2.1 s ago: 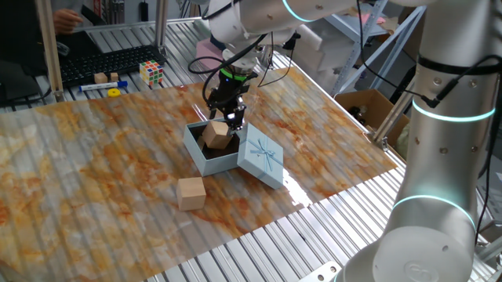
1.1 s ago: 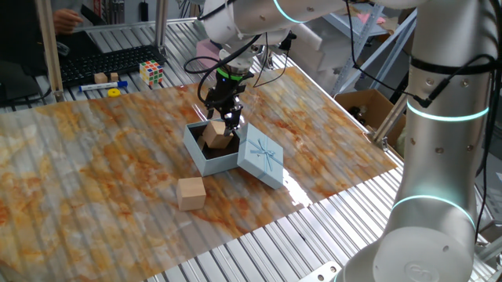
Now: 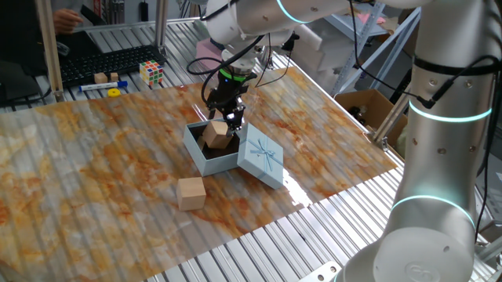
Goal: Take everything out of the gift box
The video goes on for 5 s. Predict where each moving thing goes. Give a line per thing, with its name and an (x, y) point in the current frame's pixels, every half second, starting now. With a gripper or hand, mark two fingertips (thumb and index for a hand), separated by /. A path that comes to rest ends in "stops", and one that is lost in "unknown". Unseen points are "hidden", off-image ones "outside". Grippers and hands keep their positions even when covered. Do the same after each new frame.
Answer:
gripper: (212, 121)/(228, 136) (211, 123)/(229, 138) (210, 123)/(228, 138) (210, 122)/(227, 137) (209, 120)/(230, 139) (210, 122)/(231, 141) (212, 123)/(233, 142) (213, 125)/(234, 145) (214, 128)/(230, 144) (214, 129)/(228, 143) (219, 132)/(225, 136)

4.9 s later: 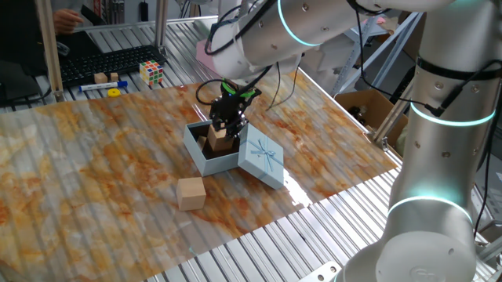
gripper: (215, 129)/(228, 141) (219, 132)/(225, 137) (219, 131)/(224, 136) (219, 131)/(224, 136) (219, 131)/(224, 136) (221, 133)/(221, 133) (218, 118)/(229, 126) (209, 117)/(231, 131) (206, 119)/(232, 135) (204, 123)/(232, 137) (204, 124)/(232, 139)

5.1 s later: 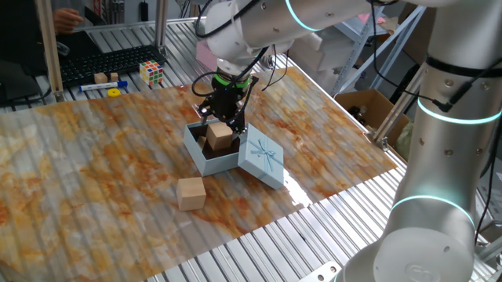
gripper: (204, 124)/(232, 139) (206, 127)/(228, 140) (206, 124)/(229, 143) (205, 126)/(224, 141) (200, 126)/(223, 137) (198, 129)/(223, 134) (195, 130)/(221, 130) (195, 131)/(219, 127) (199, 132)/(222, 127) (203, 132)/(226, 127) (208, 133)/(230, 128)

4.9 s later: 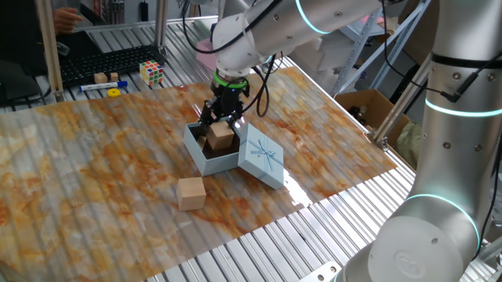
large wooden cube: (220, 136) (222, 135) (223, 136) (224, 137) (224, 139) (224, 139) (222, 140) (224, 136) (223, 127) (219, 124) (210, 122)
gripper: (207, 133)/(229, 128) (208, 134)/(231, 129) (209, 136)/(232, 130) (212, 139)/(235, 132) (213, 143)/(236, 137) (213, 144)/(235, 138) (215, 144)/(232, 140) (216, 141)/(233, 137) (214, 133)/(232, 129) (209, 127)/(228, 124) (198, 126)/(219, 124)

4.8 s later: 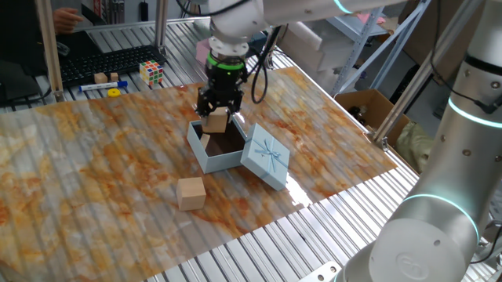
large wooden cube: (215, 121) (203, 124) (195, 130) (187, 136) (183, 139) (182, 141) (181, 143) (178, 145) (175, 148) (171, 150) (170, 152)
gripper: (203, 125)/(223, 123) (189, 129)/(210, 128) (176, 135)/(198, 134) (171, 142)/(193, 142) (167, 148)/(189, 148) (168, 148)/(190, 148) (168, 147)/(190, 148) (168, 147)/(190, 147) (164, 150)/(186, 150) (158, 155)/(180, 155) (156, 158)/(178, 159)

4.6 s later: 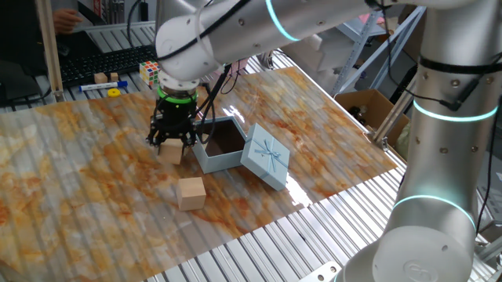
human hand: (82, 20)/(75, 23) (82, 20)/(75, 23) (82, 20)/(75, 23) (82, 20)/(75, 23) (82, 20)/(76, 23) (82, 20)/(76, 23) (83, 22)/(77, 25) (86, 25)/(80, 28) stops
gripper: (158, 155)/(180, 155) (156, 158)/(178, 159) (155, 160)/(177, 162) (154, 160)/(179, 162) (150, 151)/(186, 155) (159, 144)/(190, 149) (161, 143)/(192, 148) (161, 143)/(192, 148) (161, 143)/(191, 148) (161, 143)/(192, 148) (195, 134)/(223, 138)

